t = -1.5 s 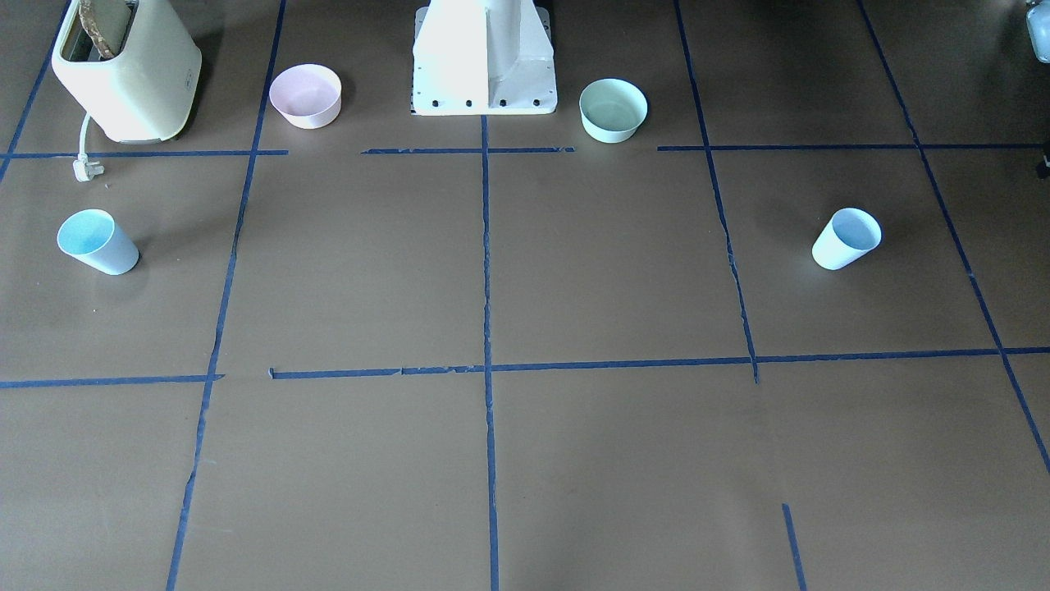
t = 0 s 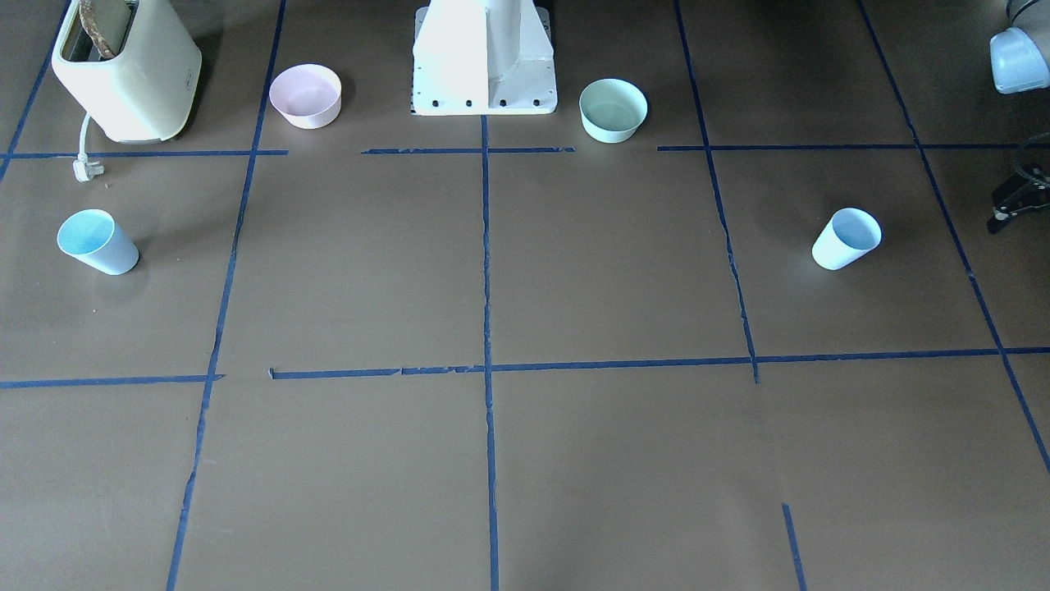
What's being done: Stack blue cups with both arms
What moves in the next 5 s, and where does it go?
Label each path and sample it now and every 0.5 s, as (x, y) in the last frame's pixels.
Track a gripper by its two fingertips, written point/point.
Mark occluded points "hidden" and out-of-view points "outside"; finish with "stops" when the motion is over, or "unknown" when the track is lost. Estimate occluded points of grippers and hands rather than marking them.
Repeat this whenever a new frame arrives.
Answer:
light blue cup: (847, 238) (847, 238) (847, 238) (820, 245) (767, 259) (728, 269) (520, 274) (483, 275) stops
robot's left gripper: outside/(990, 233) (946, 231)/(896, 231) (899, 229)/(851, 231) (871, 234)/(837, 238) (825, 252)/(823, 252) (685, 280)/(683, 280) (510, 280)/(508, 280) (495, 283)/(491, 284) (521, 275)/(490, 279) (712, 223)/(647, 217) (985, 205)/(915, 191)

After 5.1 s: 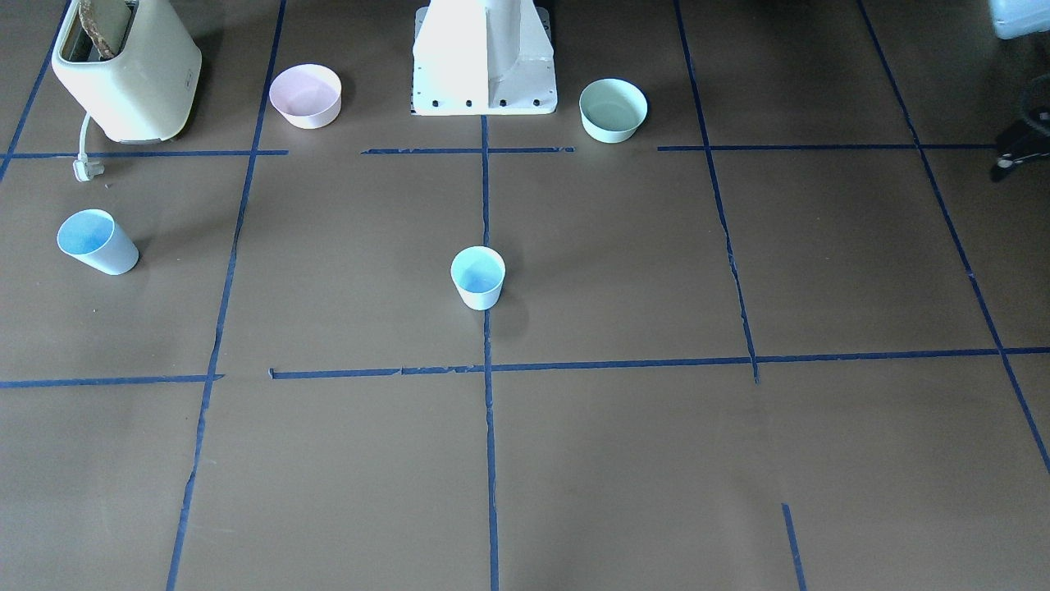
light blue cup: (97, 241) (97, 241) (97, 241) (97, 241) (97, 241) (137, 242) (269, 245) (375, 247) (429, 247) (477, 249) (477, 256)
robot's left gripper: outside/(995, 180) outside stops
robot's right gripper: outside (29, 264)/outside (50, 252)/outside (57, 243)/outside (65, 255)/(31, 260) (65, 260)/(63, 260) (181, 273)/(178, 273) (376, 247)/(374, 247) (435, 241)/(433, 241) (448, 253)/(446, 253) (453, 254)/(440, 251)

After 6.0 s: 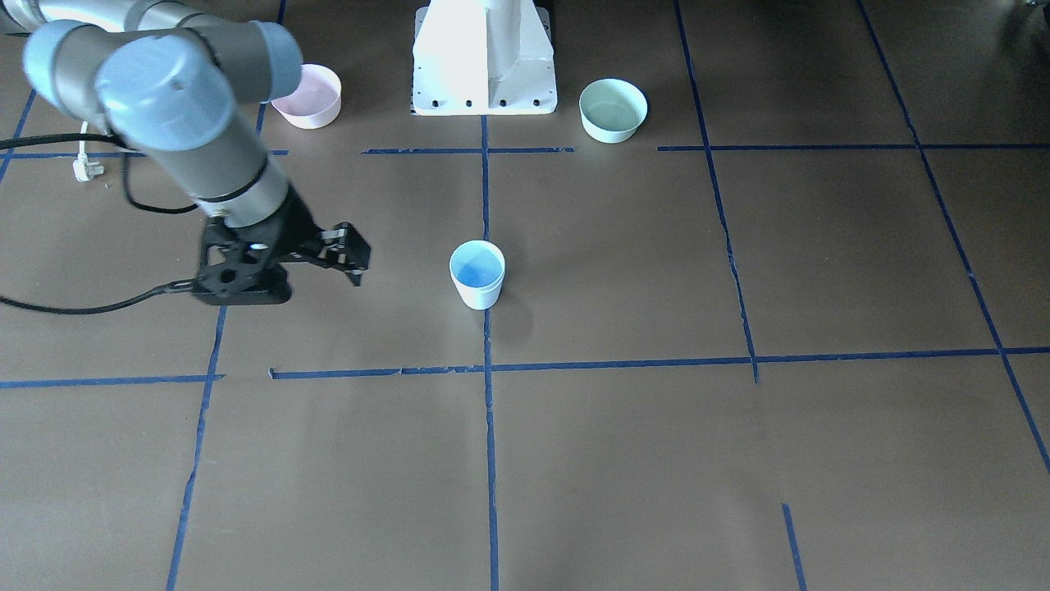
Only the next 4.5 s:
robot's right gripper: (287, 299)/(213, 306) outside outside outside outside stops

